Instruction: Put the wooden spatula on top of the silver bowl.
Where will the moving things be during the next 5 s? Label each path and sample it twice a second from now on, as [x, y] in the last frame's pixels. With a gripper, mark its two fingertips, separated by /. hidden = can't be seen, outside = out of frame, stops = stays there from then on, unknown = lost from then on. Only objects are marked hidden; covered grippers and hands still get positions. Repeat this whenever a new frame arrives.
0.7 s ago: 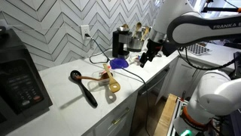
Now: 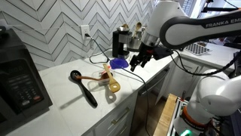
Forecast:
light wooden spatula with a hole: [112, 80] [112, 80] [112, 80] [112, 81] [112, 81] [112, 82] [109, 78] [105, 73] [105, 52] [100, 32] [105, 18]
gripper: [141, 67]/[132, 71] [123, 69]/[110, 70] [114, 69]/[101, 70] [114, 71]/[102, 72] [111, 74]/[103, 75] [112, 72]/[103, 73] [112, 75]/[105, 75] [105, 68]/[102, 67] [106, 45]/[103, 44] [104, 29]/[102, 27] [112, 16]/[110, 14]

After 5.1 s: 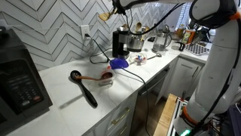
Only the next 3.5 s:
light wooden spatula with a hole: [107, 15] [112, 15] [117, 18] [120, 26] [118, 28] [116, 29] stops
gripper: [116, 13]/[114, 11] [120, 11]/[118, 8] [125, 16]/[123, 15] [129, 25]/[127, 24] [125, 28]/[123, 26] [122, 27]/[120, 25] [127, 24]/[122, 20] unknown

